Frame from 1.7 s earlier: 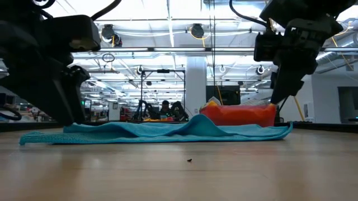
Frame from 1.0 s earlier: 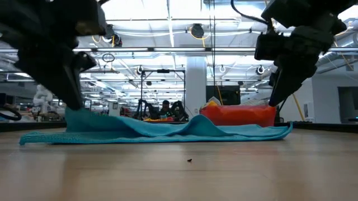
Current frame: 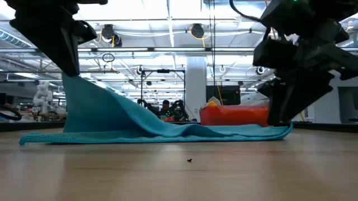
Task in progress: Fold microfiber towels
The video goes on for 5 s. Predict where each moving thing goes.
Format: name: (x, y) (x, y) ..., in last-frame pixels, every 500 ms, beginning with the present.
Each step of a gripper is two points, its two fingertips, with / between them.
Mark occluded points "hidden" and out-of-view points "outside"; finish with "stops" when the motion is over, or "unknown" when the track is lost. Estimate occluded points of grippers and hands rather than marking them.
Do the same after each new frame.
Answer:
teal microfiber towel: (141, 123) (137, 123) (130, 122) (120, 118) (121, 115) (122, 112) (123, 109) (126, 110) (128, 112) (125, 115) (125, 115)
robot's left gripper: (76, 76)/(76, 76) (66, 75)/(65, 75) (45, 75)/(45, 75) (51, 51)/(50, 51) (82, 36)/(82, 35) (91, 34)/(91, 34) (103, 32)/(103, 31) (104, 39)/(104, 39) (101, 43)/(101, 43) (87, 54)/(87, 54) (90, 55)/(90, 55)
robot's right gripper: (281, 121)/(270, 123) (289, 127)/(281, 128) (289, 128)/(288, 128) (278, 121)/(277, 121) (220, 82)/(211, 92) (180, 119)/(177, 122) (189, 133)/(186, 132) (196, 135)/(194, 134) (210, 115)/(208, 115) (271, 116)/(263, 118) (295, 110)/(277, 111)

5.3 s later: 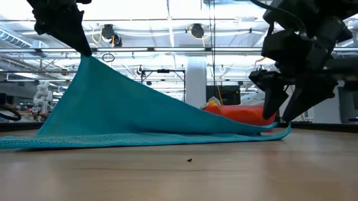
teal microfiber towel: (125, 115) (125, 115) (125, 115) (139, 109) (143, 111) (143, 115) (139, 119) (138, 126) (140, 132) (145, 135) (145, 135)
robot's left gripper: (91, 56)/(91, 56) (91, 56)/(91, 56) (90, 57)/(90, 57) (88, 47)/(88, 47) (85, 42)/(85, 42) (72, 62)/(72, 62) (67, 68)/(67, 68) (54, 89)/(54, 89) (46, 97)/(43, 93) (59, 86)/(59, 70) (74, 121)/(78, 119)
robot's right gripper: (283, 121)/(266, 118) (276, 127)/(260, 122) (265, 124)/(262, 123) (272, 97)/(272, 97) (285, 101)/(285, 101) (279, 107)/(279, 107) (284, 115)/(284, 115) (291, 119)/(291, 119) (291, 120)/(287, 121) (277, 96)/(269, 103) (241, 104)/(239, 107)

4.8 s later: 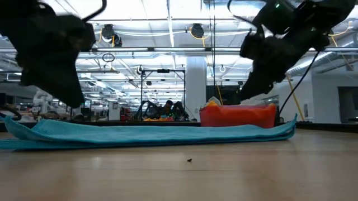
teal microfiber towel: (145, 135) (144, 135) (144, 135) (143, 136) (143, 136) (144, 136) (142, 136) (138, 138) (135, 139) (185, 138) (182, 138)
robot's left gripper: (77, 108)/(81, 104) (55, 135)/(59, 134) (65, 110)/(70, 106) (66, 132)/(67, 127) (66, 142)/(66, 142) (68, 144)/(67, 144) (55, 146)/(57, 142) (58, 109)/(62, 104) (83, 140)/(88, 134) (97, 153)/(100, 150) (98, 93)/(101, 84)
robot's right gripper: (241, 95)/(240, 99) (242, 119)/(241, 121) (247, 114)/(246, 115) (248, 69)/(249, 72) (241, 52)/(242, 55) (234, 31)/(234, 35) (231, 44)/(232, 48) (230, 75)/(230, 75) (244, 133)/(244, 133) (286, 146)/(286, 146) (269, 113)/(270, 114)

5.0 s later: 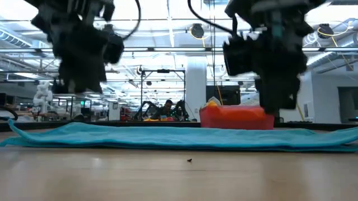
teal microfiber towel: (182, 138) (182, 138) (182, 138) (182, 138) (181, 138) (176, 137) (176, 136) (176, 136) (176, 135) (176, 132) (176, 129)
robot's left gripper: (98, 93)/(101, 84) (26, 93)/(40, 86) outside/(26, 118) (8, 154)/(36, 144) (31, 147)/(31, 146) (50, 110)/(50, 110) (51, 111)/(52, 111) (53, 112)/(53, 112) (55, 111)/(55, 111) (45, 113)/(49, 112) outside/(21, 95)
robot's right gripper: (269, 113)/(270, 114) (188, 64)/(189, 66) (184, 63)/(185, 66) (181, 66)/(182, 68) (151, 63)/(152, 67) (125, 81)/(128, 93) (101, 97)/(105, 108) (91, 115)/(96, 125) (82, 120)/(85, 126) (85, 120)/(85, 120) (97, 99)/(97, 99)

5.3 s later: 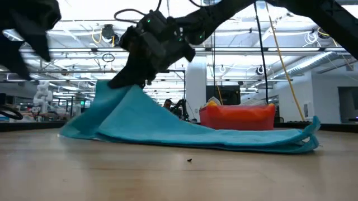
teal microfiber towel: (176, 127) (178, 127) (180, 127) (181, 127) (181, 127) (181, 127) (181, 127) (181, 127) (180, 119) (183, 81) (196, 31)
robot's left gripper: (30, 82)/(50, 64) (71, 105)/(84, 99) (89, 121)/(105, 125) (93, 131)/(107, 135) (65, 123)/(75, 119) (90, 115)/(97, 110) (98, 132)/(106, 131) (105, 132)/(108, 131) (125, 82)/(125, 81) outside outside
robot's right gripper: (110, 85)/(110, 85) (118, 84)/(118, 84) (125, 88)/(125, 88) (126, 89)/(126, 89) (127, 89)/(127, 89) (127, 89)/(127, 89) (127, 90)/(127, 90) (127, 90)/(127, 90) (136, 78)/(136, 78) (166, 8)/(166, 8) outside

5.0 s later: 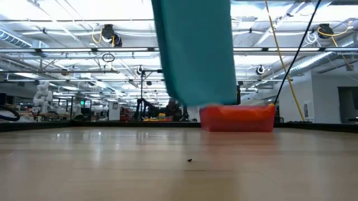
teal microfiber towel: (196, 31) (288, 36) (239, 50) (207, 64) (202, 76) (198, 88) (198, 95) (197, 95) (200, 94) (212, 100) (224, 105)
robot's left gripper: outside outside outside outside (191, 36)/(191, 36) (180, 9)/(180, 9) (172, 39)/(172, 38) (172, 39)/(172, 39) outside outside (180, 36)/(180, 35)
robot's right gripper: outside outside outside outside (204, 50)/(204, 50) (214, 37)/(214, 37) (204, 51)/(204, 51) (203, 55)/(203, 55) outside outside (214, 48)/(214, 48)

